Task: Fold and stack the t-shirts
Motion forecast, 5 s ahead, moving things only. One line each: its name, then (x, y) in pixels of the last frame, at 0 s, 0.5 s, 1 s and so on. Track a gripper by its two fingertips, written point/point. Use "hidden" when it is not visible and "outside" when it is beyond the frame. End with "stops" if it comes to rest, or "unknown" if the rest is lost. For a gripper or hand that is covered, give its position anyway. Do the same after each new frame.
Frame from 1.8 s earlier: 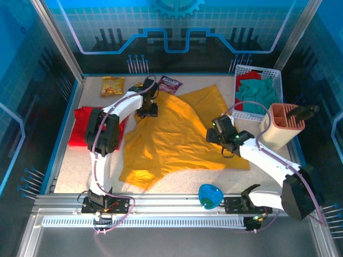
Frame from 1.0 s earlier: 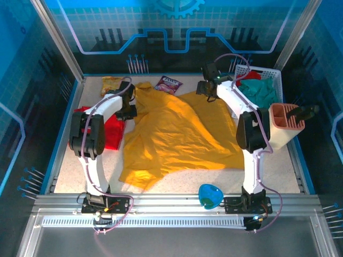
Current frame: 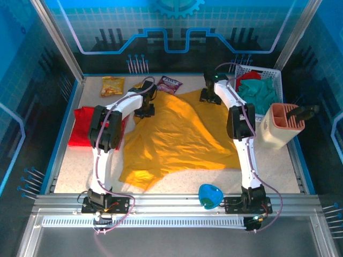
robot's left gripper: (144, 116)/(146, 116) (125, 113)/(126, 113) (115, 110)/(123, 108) (122, 126)/(133, 124) (121, 163)/(131, 159) (116, 182)/(125, 176) (115, 184)/(122, 179) (118, 181)/(124, 177) (120, 181)/(122, 179) (124, 170)/(125, 170) (124, 169)/(124, 168)
robot's right gripper: (204, 102)/(215, 104) (216, 100)/(225, 103) (217, 101)/(229, 104) (206, 92)/(222, 94) (212, 124)/(231, 124) (224, 148)/(242, 150) (231, 154)/(247, 159) (230, 151)/(246, 157) (232, 150)/(247, 158) (236, 159)/(246, 168) (239, 161)/(244, 166)

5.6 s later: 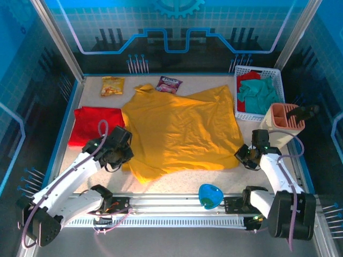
yellow t-shirt: (178, 132) (175, 116) (171, 100) (162, 97) (156, 115) (164, 135) (170, 140) (168, 132) (168, 131) (171, 135) (173, 138)
robot's left gripper: (126, 157)/(126, 157) (119, 128)/(120, 128) (113, 75)/(113, 74) (74, 52)/(75, 52) (54, 40)/(55, 40) (109, 51)/(110, 51) (115, 68)/(115, 68) (116, 80)/(116, 80) (117, 67)/(117, 67) (117, 85)/(117, 85) (120, 106)/(120, 106)
robot's right gripper: (239, 158)/(239, 158) (233, 136)/(234, 136) (241, 96)/(241, 96) (253, 72)/(253, 72) (270, 76)/(270, 76) (238, 83)/(239, 83) (222, 101)/(222, 101) (225, 97)/(225, 97) (219, 85)/(219, 85) (218, 92)/(219, 92) (222, 100)/(222, 100)

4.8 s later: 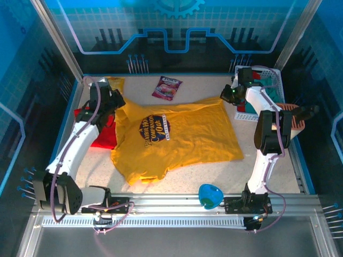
robot's left gripper: (118, 96)/(118, 96) (120, 113)/(120, 113) (120, 121)/(120, 121) (121, 125)/(121, 125) (118, 137)/(121, 135) (129, 134)/(134, 132) (142, 142)/(144, 143) stops
robot's right gripper: (221, 98)/(221, 98) (223, 103)/(224, 103) (221, 105)/(227, 107) (212, 107)/(222, 110) (208, 114)/(218, 116) (207, 112)/(218, 114) (208, 118)/(220, 120) (208, 119)/(219, 121) (208, 119)/(219, 121) (207, 119)/(218, 121) (208, 123)/(219, 126)

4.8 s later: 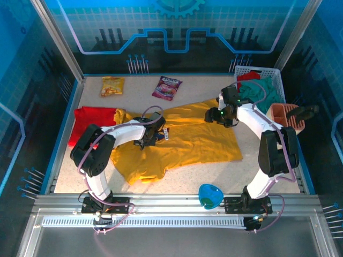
yellow t-shirt: (173, 141) (173, 141) (173, 141) (173, 141) (173, 141) (173, 141) (181, 145) stops
robot's left gripper: (142, 142)/(144, 142) (140, 141)/(143, 141) (143, 141)/(143, 141) (146, 139)/(147, 139) (143, 138)/(152, 138) (138, 135)/(146, 135) (145, 123)/(152, 122) (150, 119)/(156, 118) (140, 106)/(145, 106) (136, 103)/(141, 103) (140, 112)/(144, 112)
robot's right gripper: (207, 120)/(218, 122) (208, 123)/(218, 126) (208, 123)/(219, 126) (208, 123)/(218, 126) (207, 124)/(218, 126) (215, 134)/(224, 137) (226, 142)/(235, 147) (227, 142)/(236, 148) (221, 128)/(233, 132) (213, 111)/(224, 114) (212, 118)/(222, 120)

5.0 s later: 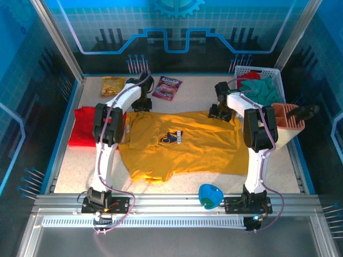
robot's left gripper: (140, 112)/(144, 112) (132, 110)/(136, 111) (123, 113)/(126, 113) (137, 105)/(143, 104) (134, 112)/(138, 113) (132, 118)/(132, 118) (122, 115)/(128, 113) (138, 111)/(144, 110) (143, 121)/(149, 120) (138, 115)/(144, 114) (139, 119)/(147, 117)

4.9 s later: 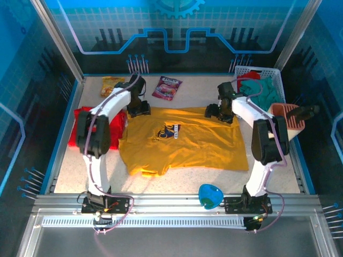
robot's left gripper: (139, 116)/(147, 115) (129, 155)/(137, 152) (132, 176)/(139, 173) (144, 177)/(151, 175) (147, 172)/(148, 171) (158, 152)/(158, 152) (160, 143)/(160, 143) (150, 130)/(159, 132) (151, 152)/(160, 155) (156, 149)/(163, 152) (155, 148)/(160, 150)
robot's right gripper: (208, 117)/(222, 121) (218, 136)/(234, 141) (234, 158)/(248, 167) (234, 162)/(244, 169) (238, 163)/(239, 164) (238, 151)/(238, 151) (236, 148)/(236, 148) stops

